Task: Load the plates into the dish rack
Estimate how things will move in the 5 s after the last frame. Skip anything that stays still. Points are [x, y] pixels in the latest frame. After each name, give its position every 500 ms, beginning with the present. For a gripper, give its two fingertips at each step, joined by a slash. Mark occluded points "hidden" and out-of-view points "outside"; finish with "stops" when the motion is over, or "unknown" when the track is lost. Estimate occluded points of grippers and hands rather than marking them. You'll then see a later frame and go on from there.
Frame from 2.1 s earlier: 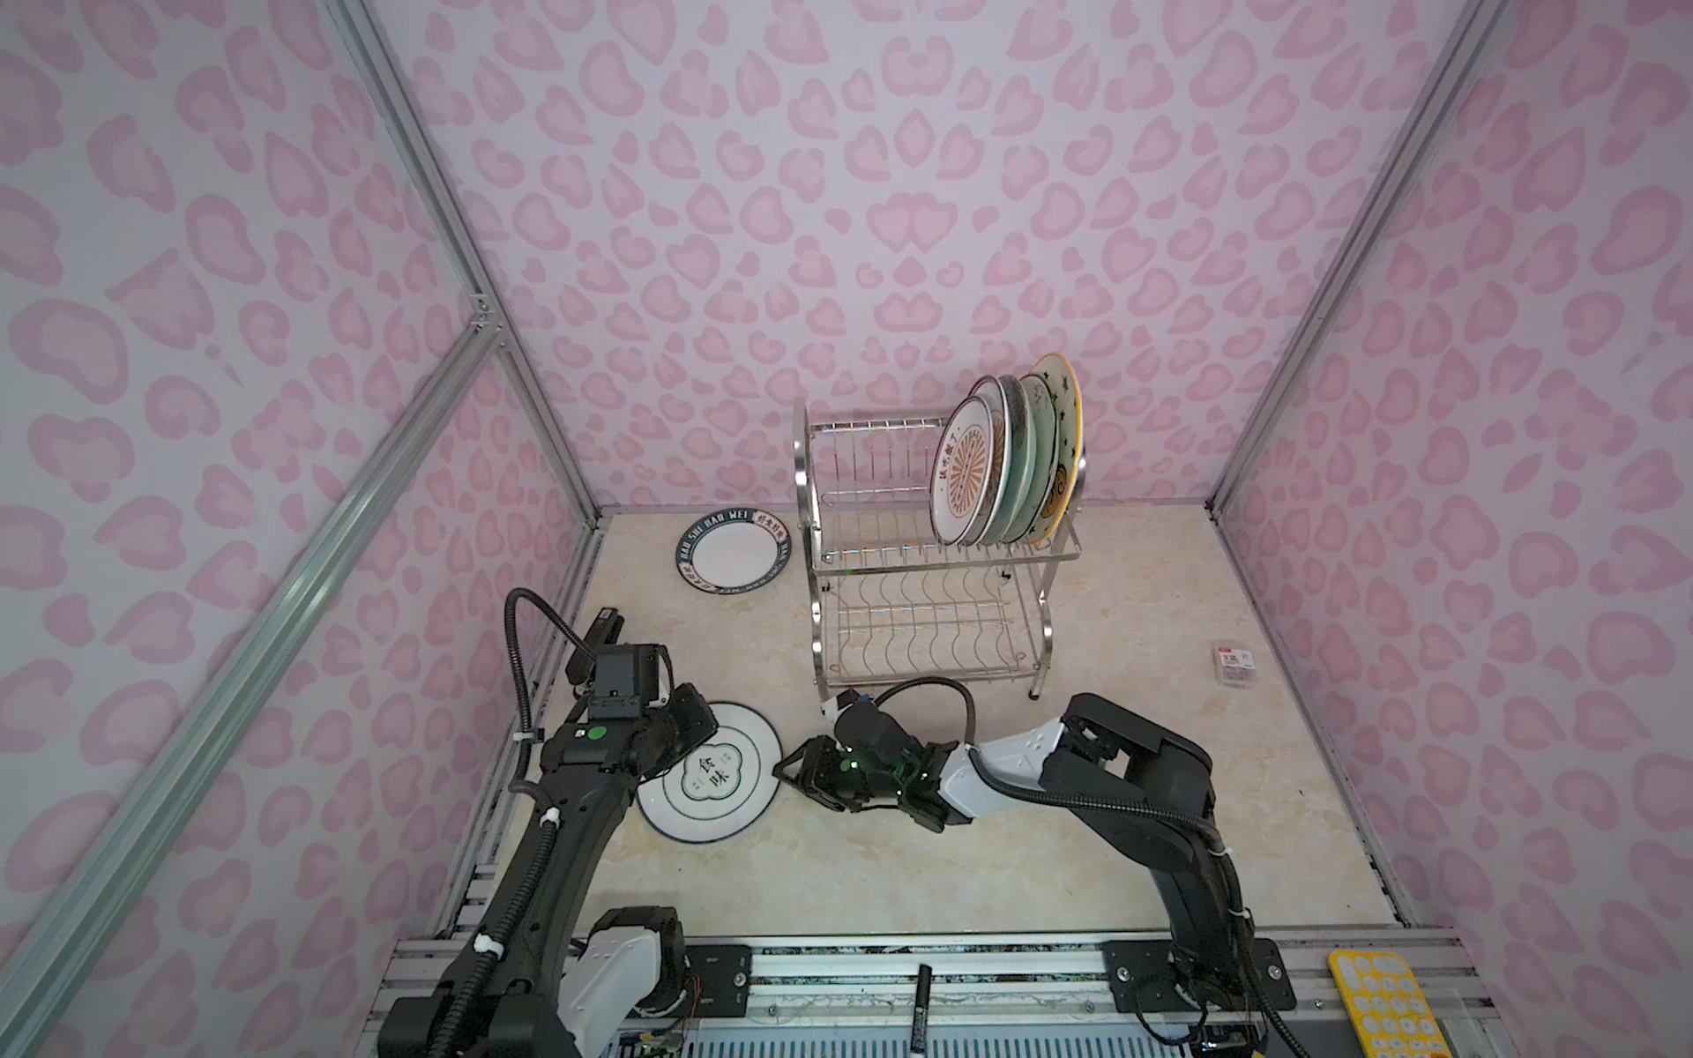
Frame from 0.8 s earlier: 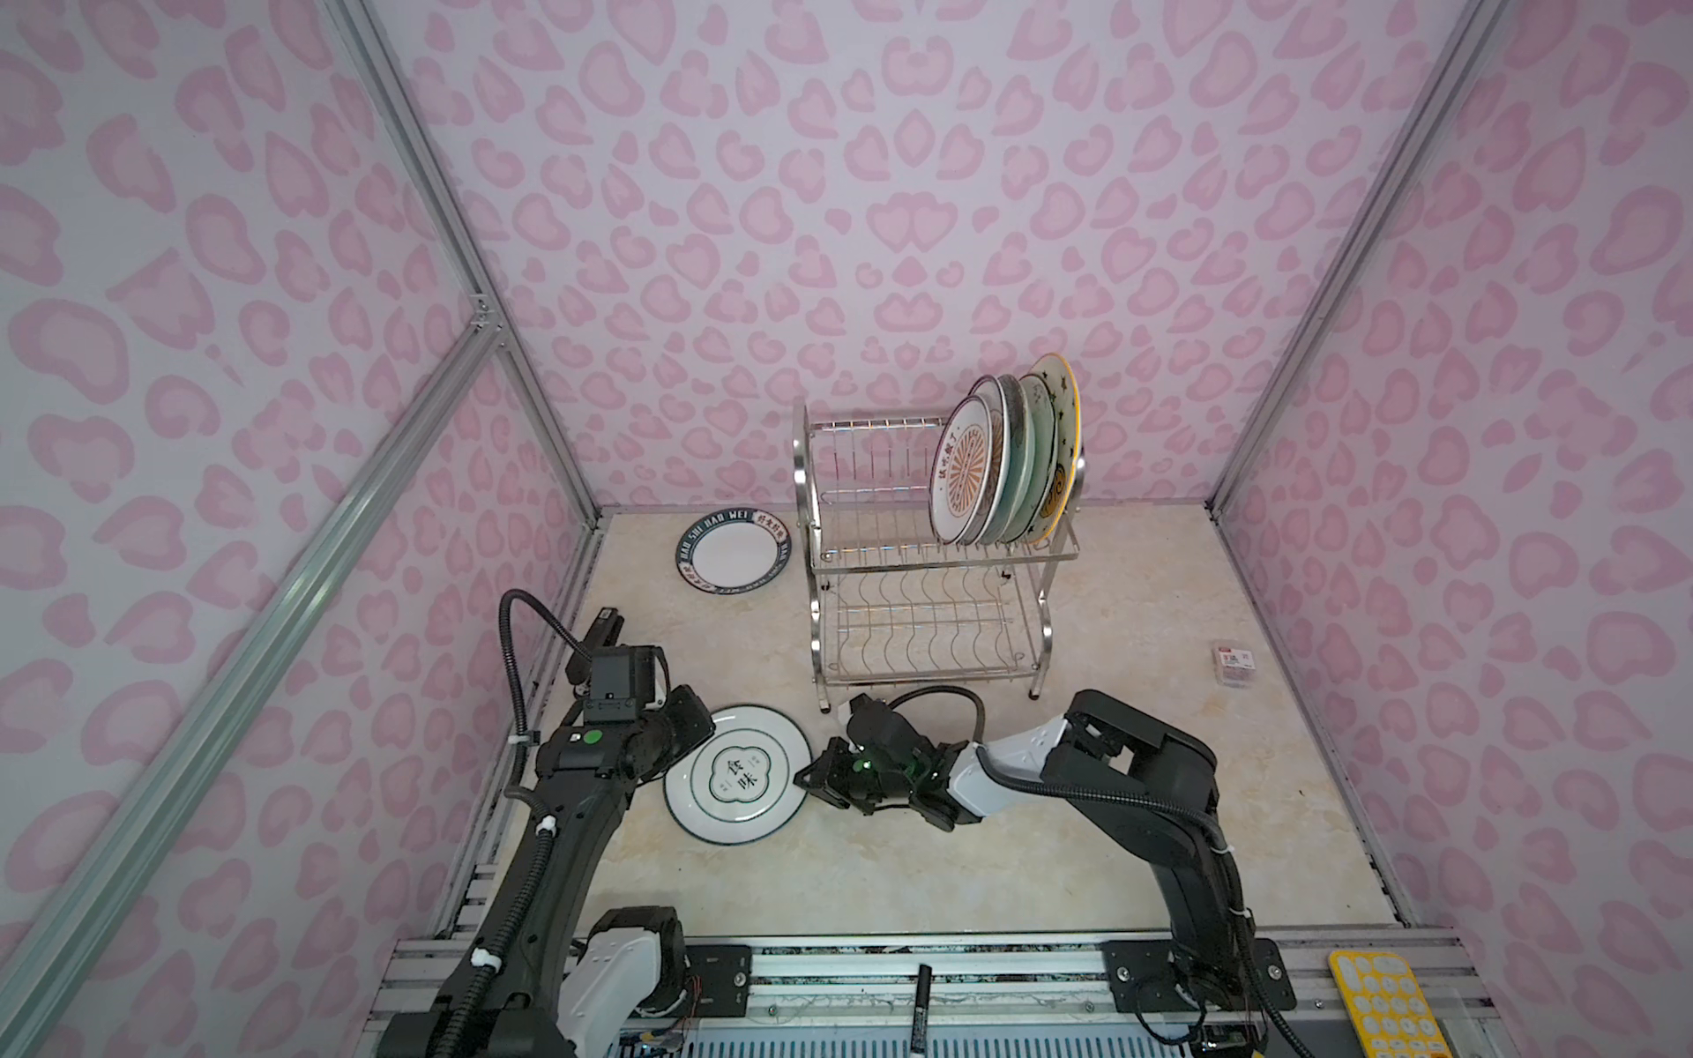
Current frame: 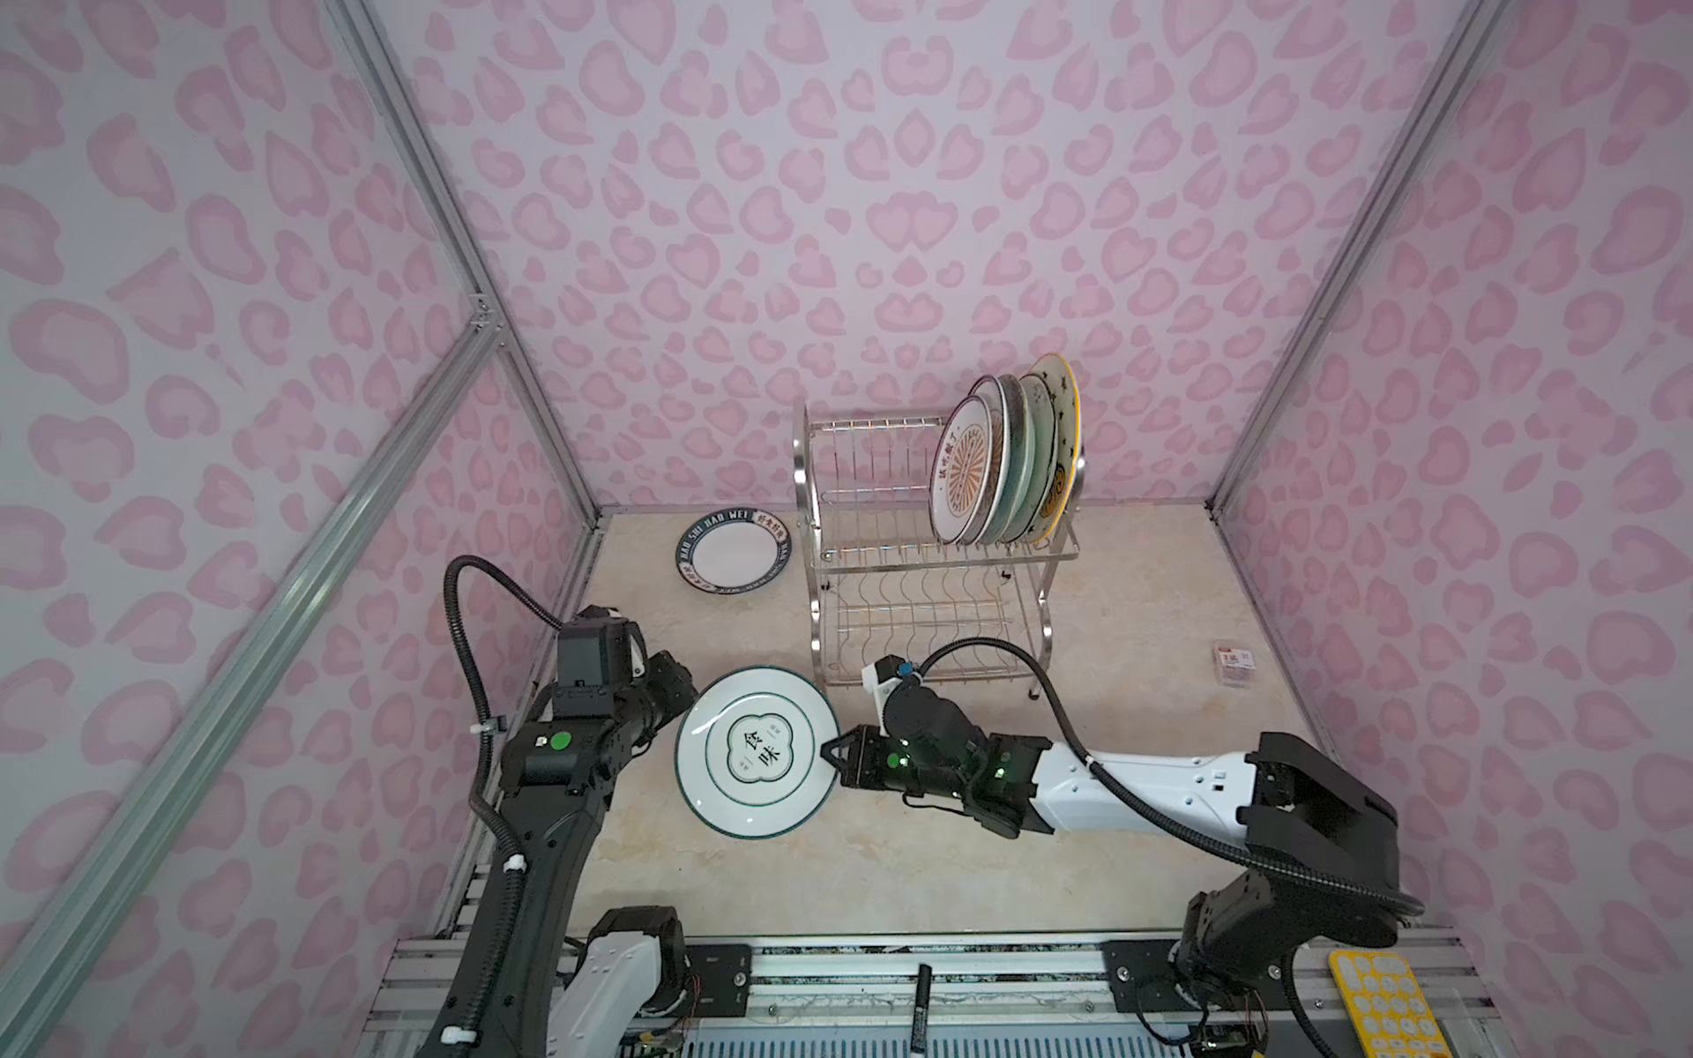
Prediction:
white plate with thin dark rim: [757, 751] [809, 682] [856, 590] [905, 461] [903, 372] [876, 369] [902, 397] [912, 433] stops
robot's left gripper: [670, 685]/[687, 673] [667, 655]/[684, 645] [680, 642]/[697, 633] [712, 630]/[728, 623] [733, 642]/[748, 635] [742, 644]/[756, 637] stops
robot's right gripper: [824, 750]/[825, 751] [881, 683]/[882, 683] [938, 592]/[939, 591] [990, 486]/[992, 485] [978, 397]/[980, 397] [925, 382]/[927, 383] [944, 412]/[945, 412] [948, 440]/[950, 439] [952, 450]/[953, 450] [952, 452]/[954, 452] [940, 458]/[942, 458]

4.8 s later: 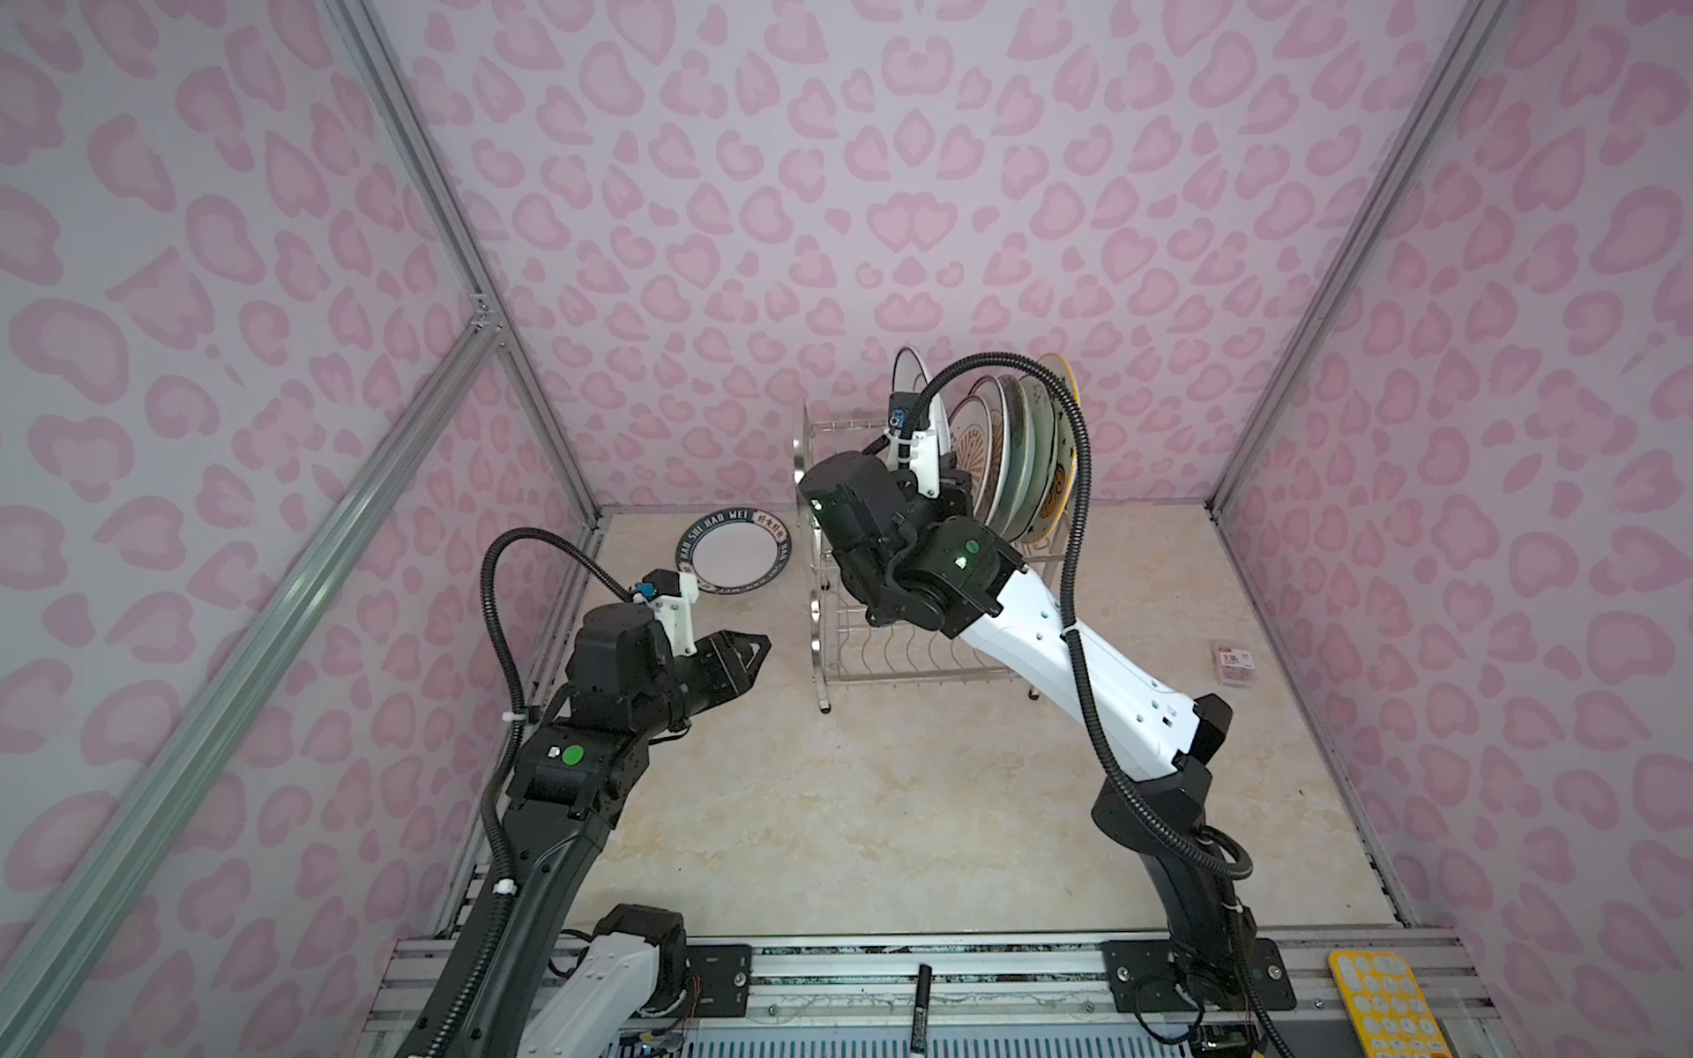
robot's left gripper: [753, 648]/[768, 641] [753, 650]/[768, 644] [755, 651]/[770, 645] [755, 651]/[770, 645] [755, 651]/[770, 645] [753, 653]/[768, 648] [752, 655]/[768, 649] [747, 655]/[768, 646] [750, 624]/[771, 615] [787, 673]/[806, 664] [806, 684]/[824, 677]
robot's right gripper: [947, 456]/[949, 456] [944, 457]/[945, 457] [965, 463]/[967, 464] [957, 467]/[958, 467] [954, 467]/[955, 467] [937, 469]/[945, 470] [929, 470]/[954, 473] [921, 454]/[959, 457] [1043, 461]/[1089, 460] [1144, 618]/[1180, 623] [1074, 684]/[1104, 688]

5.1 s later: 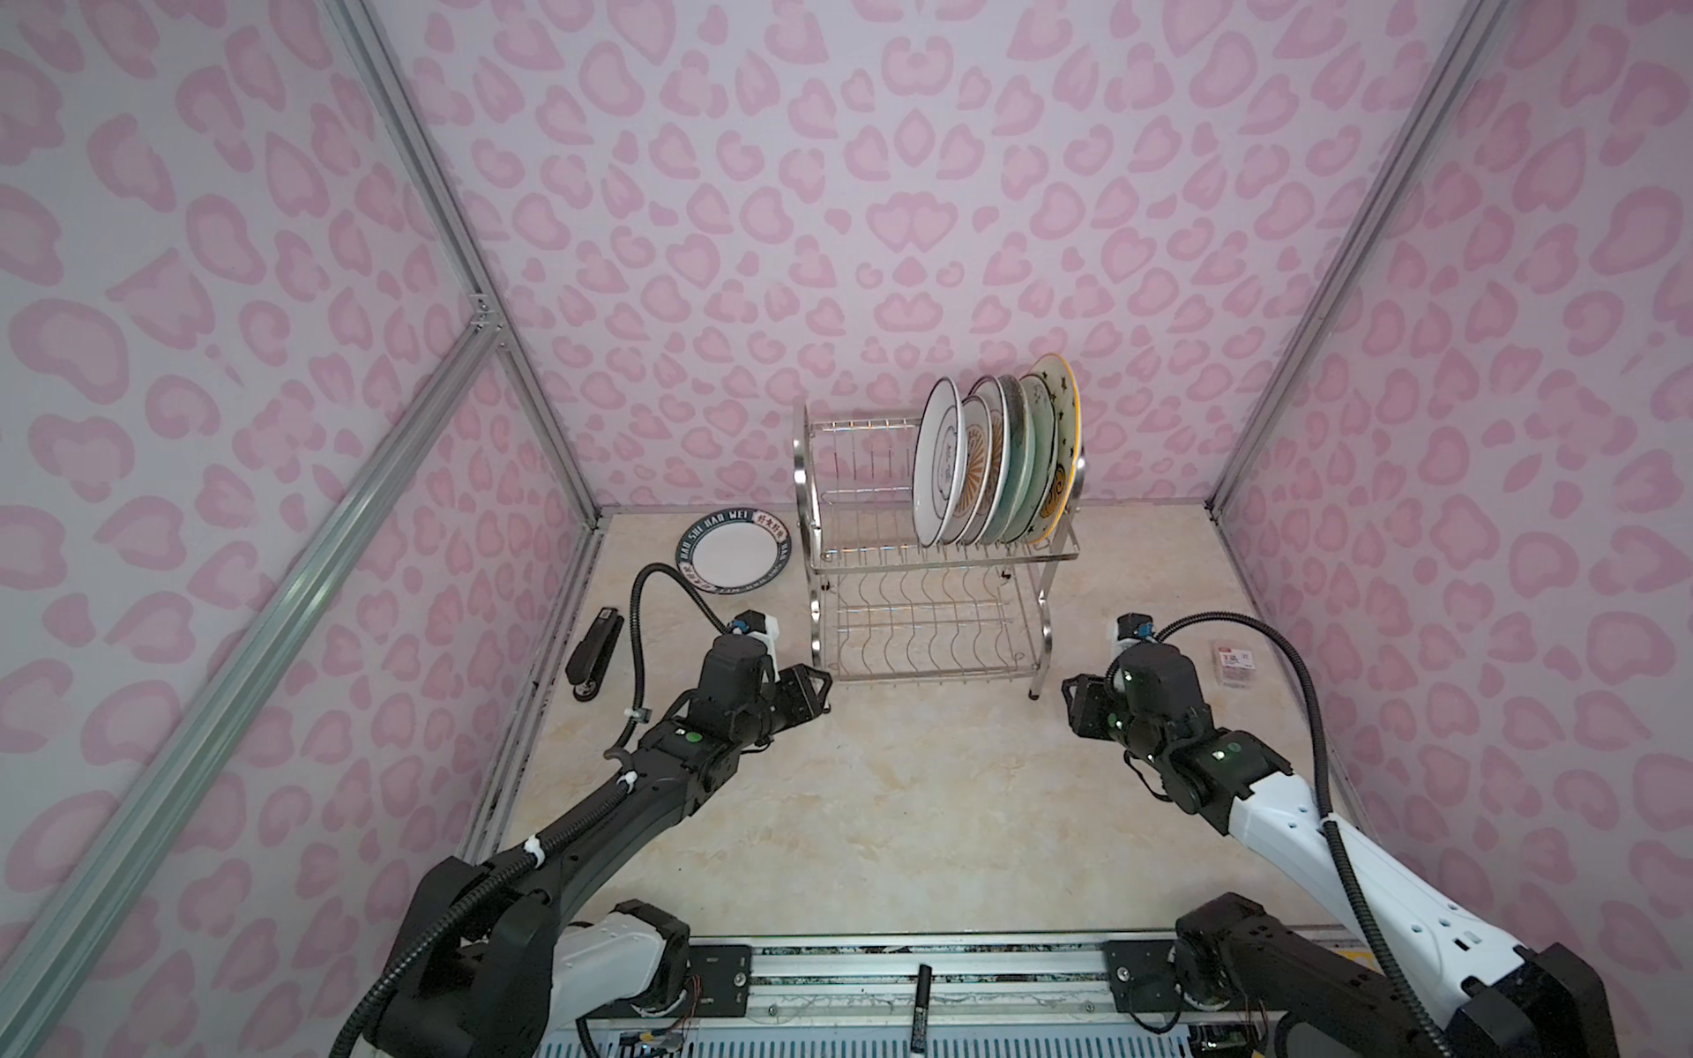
white plate with thin dark rim: [939, 460] [939, 460] [948, 457] [974, 448] [983, 426] stops
two-tier metal dish rack: [934, 558] [934, 558] [941, 555] [964, 546] [975, 526] stops
robot's left gripper: [812, 685]/[829, 678] [808, 667]/[825, 661] [754, 622]/[770, 612] [732, 617]/[746, 604] [719, 605]/[730, 591] [712, 600]/[723, 585] [710, 597]/[720, 583] [710, 595]/[718, 583] [713, 574]/[714, 573] [711, 585]/[712, 584] [713, 609]/[714, 608]
robot's right gripper: [1065, 685]/[1095, 689] [1046, 658]/[1077, 661] [1039, 636]/[1050, 637] [1066, 612]/[1073, 613] [1074, 587]/[1079, 587] [1072, 579]/[1077, 578] [1067, 578]/[1084, 575] [1101, 587]/[1122, 585] [1125, 577]/[1147, 576] stops

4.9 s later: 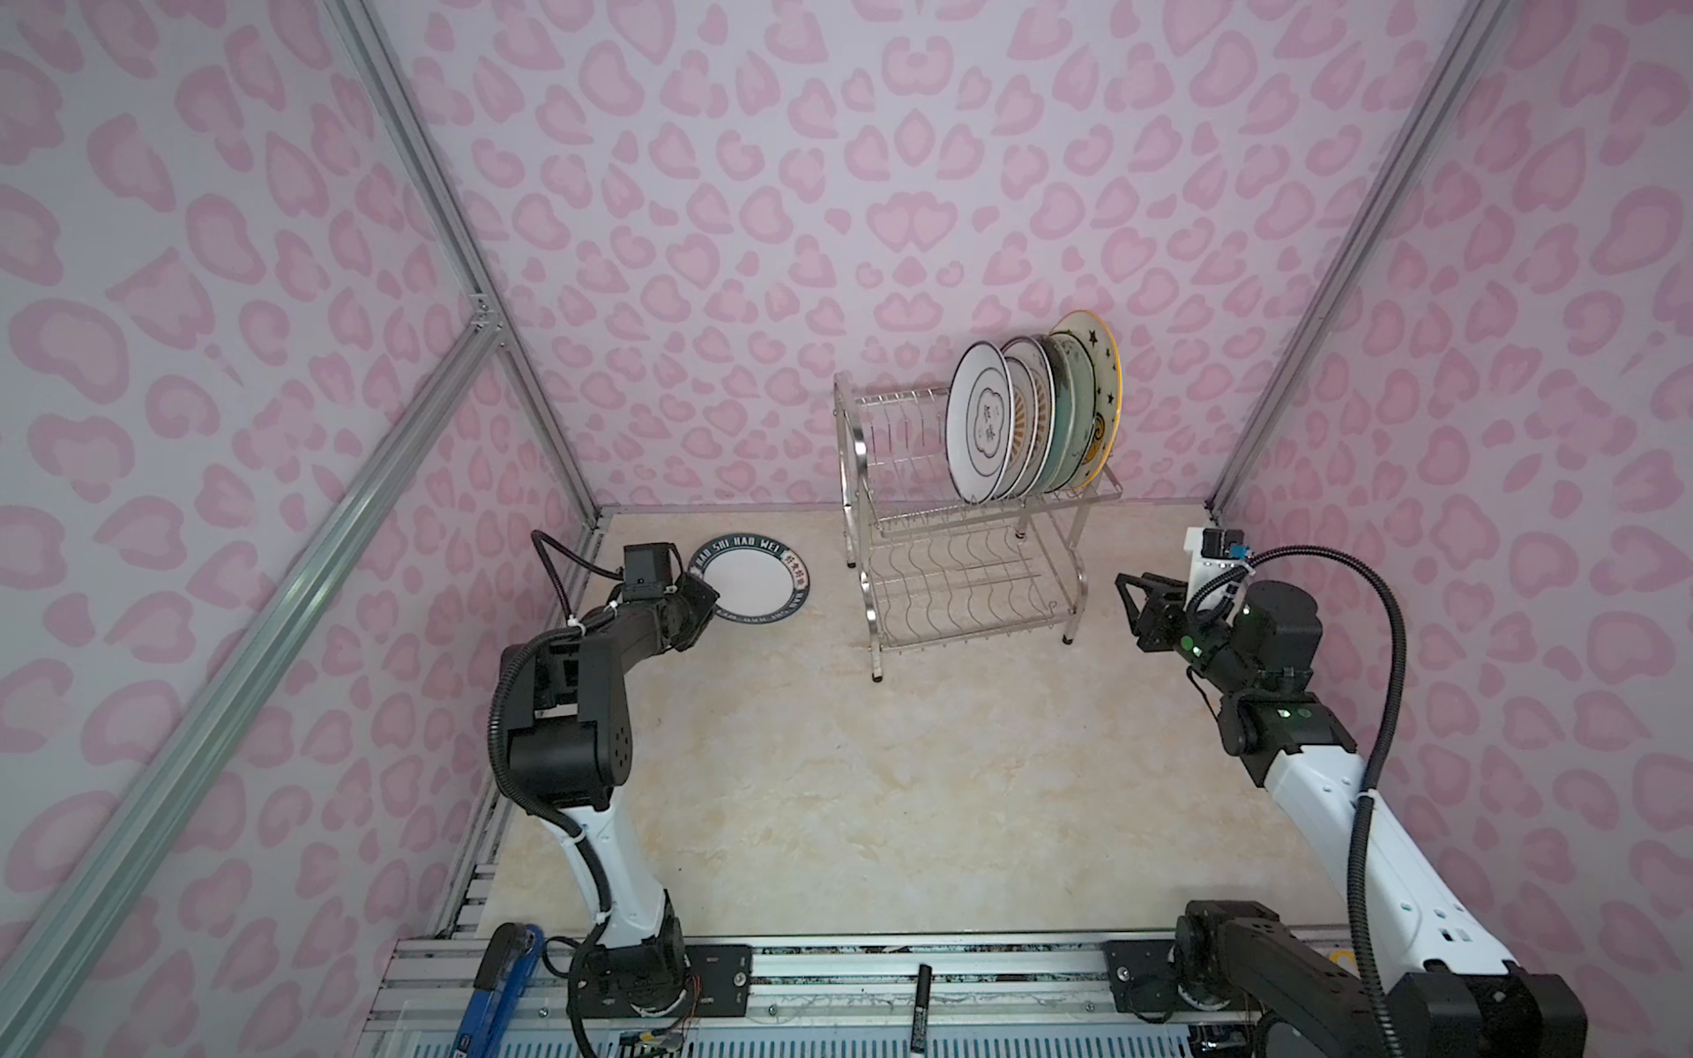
plate with green lettered rim: [749, 577] [756, 591] [764, 602] [750, 583] [735, 550] [745, 526] [764, 506] [781, 494] [783, 492] [791, 492] [805, 494]
robot's left gripper: [712, 605]/[712, 604] [721, 626]/[722, 625] [724, 631]/[725, 631] [707, 616]/[708, 614] [684, 585]/[685, 584] [681, 563]/[681, 562] [694, 548]/[695, 547] [709, 535]/[710, 534] [706, 530]/[707, 530] [714, 531]/[715, 530] [731, 531]/[731, 530]
robot's right gripper: [1119, 578]/[1140, 578] [1106, 575]/[1127, 574] [1090, 574]/[1111, 573] [1047, 581]/[1066, 576] [983, 586]/[1005, 582] [946, 570]/[967, 567] [921, 541]/[945, 537] [882, 505]/[906, 499] [916, 495]/[940, 490] [864, 489]/[887, 480] [851, 488]/[856, 486]

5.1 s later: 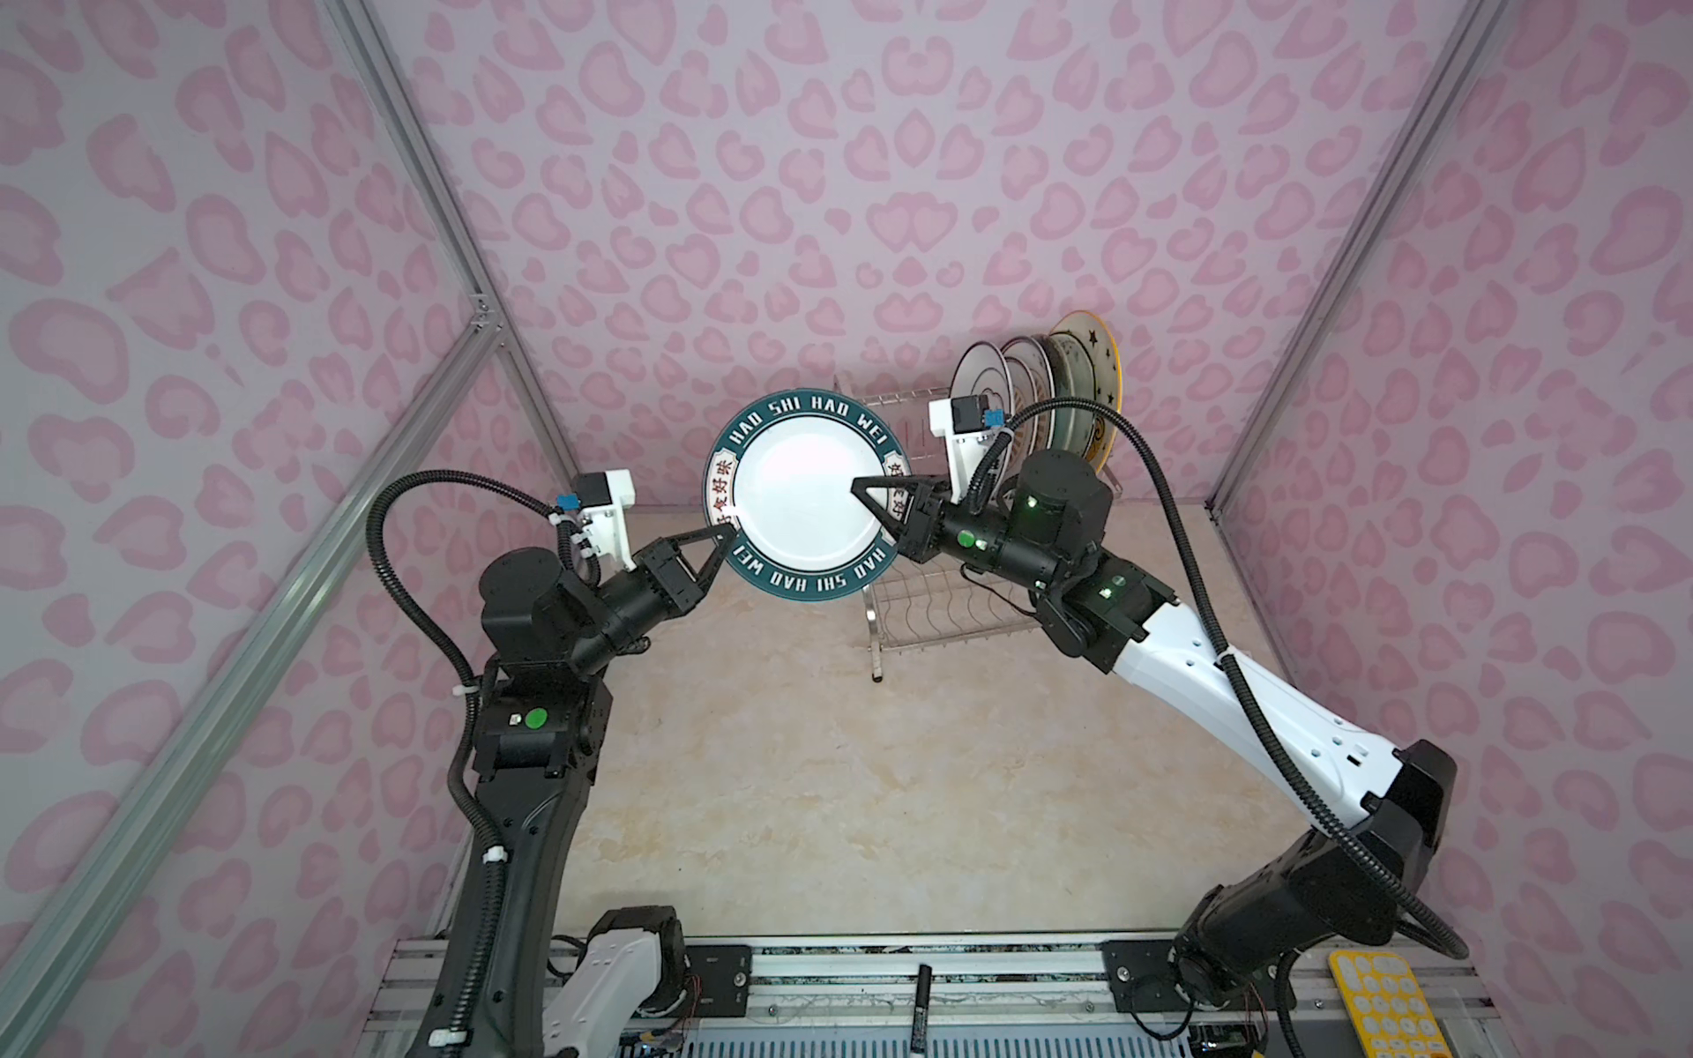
plate with green lettered rim: [807, 495] [809, 500] [849, 471] [911, 401] [922, 392] [921, 399] [917, 412] [914, 425] stops
robot's left gripper: [731, 530]/[732, 530] [728, 529]/[737, 524] [716, 539]/[732, 532] [707, 567]/[727, 557] [701, 580]/[723, 571] [703, 589]/[725, 580] [703, 591]/[725, 582] [703, 592]/[725, 582] [703, 593]/[726, 583] [699, 582]/[728, 568] [656, 517]/[718, 494]
robot's right gripper: [853, 486]/[857, 485] [860, 484]/[862, 484] [898, 460]/[900, 459] [963, 393]/[968, 392] [969, 391]/[974, 391] [936, 407]/[940, 406] [936, 413]/[940, 413] [935, 421]/[939, 421] [921, 431]/[955, 427] [950, 393]/[999, 388] [1185, 430]/[1295, 445]

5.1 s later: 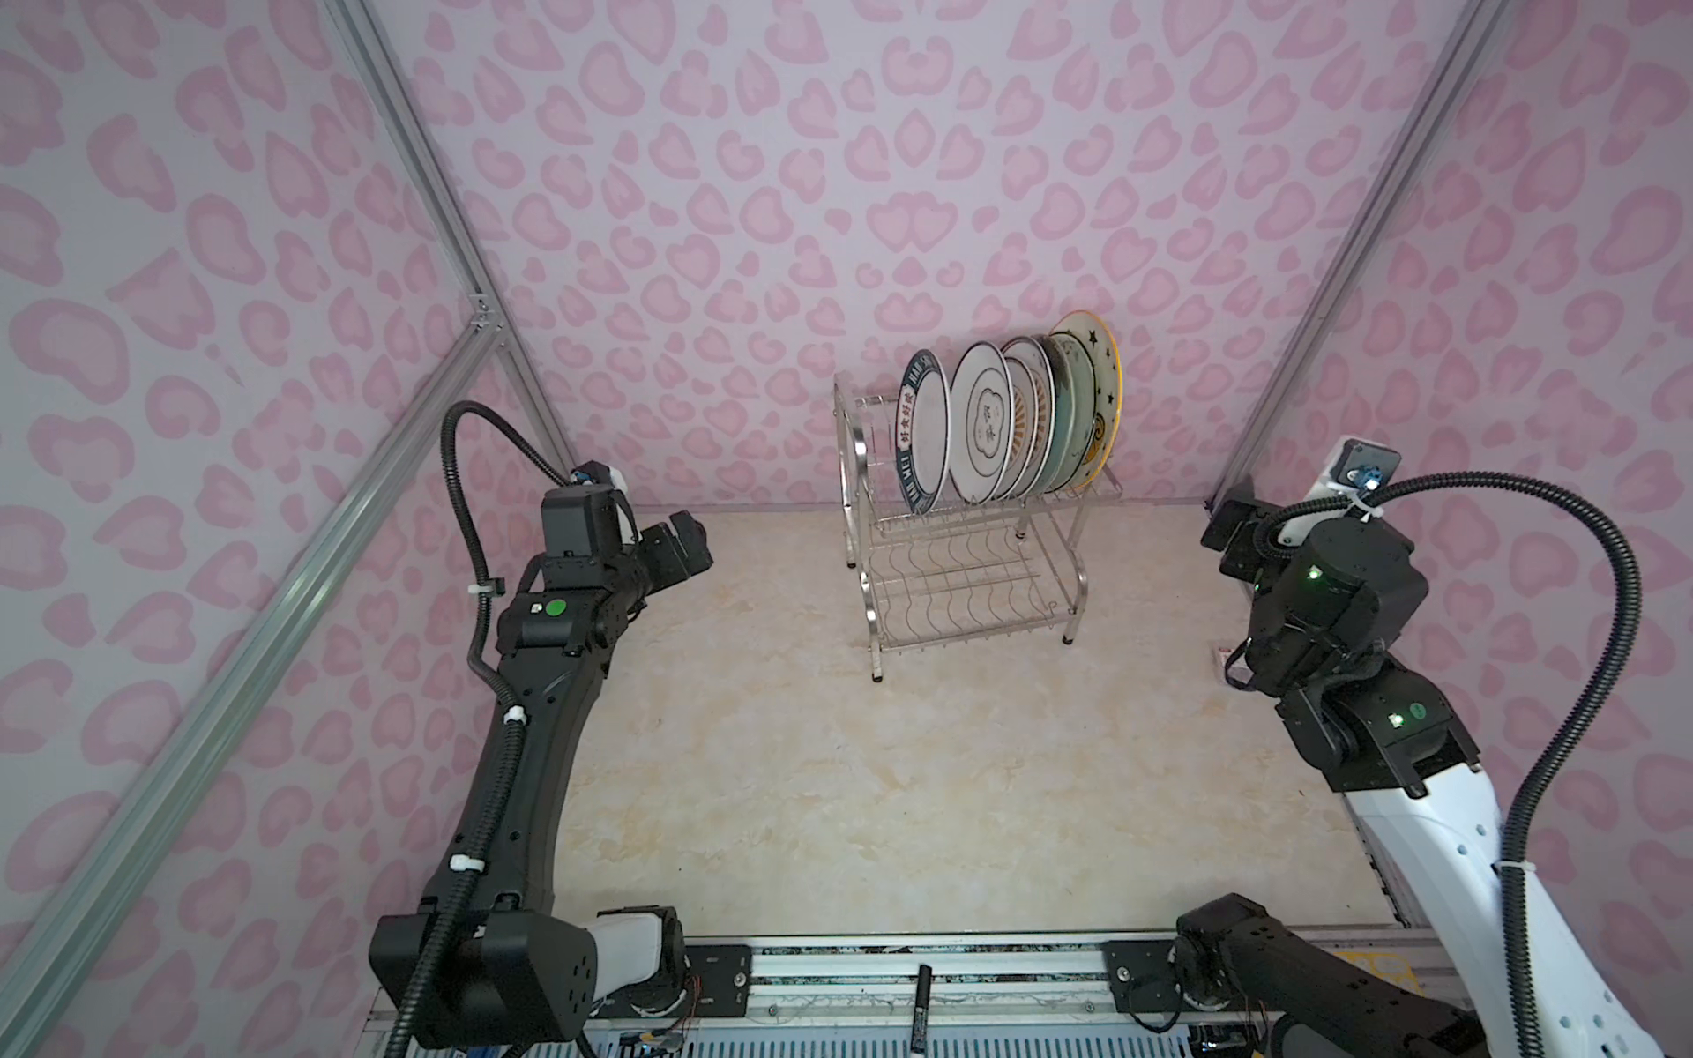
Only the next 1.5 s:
robot's left gripper: [636, 556]/[700, 529] [627, 658]/[690, 643] [651, 653]/[712, 645] [647, 653]/[709, 644]
robot's right gripper: [1241, 480]/[1349, 509] [1207, 630]/[1285, 658] [1166, 658]/[1237, 677] [1123, 633]/[1189, 642]

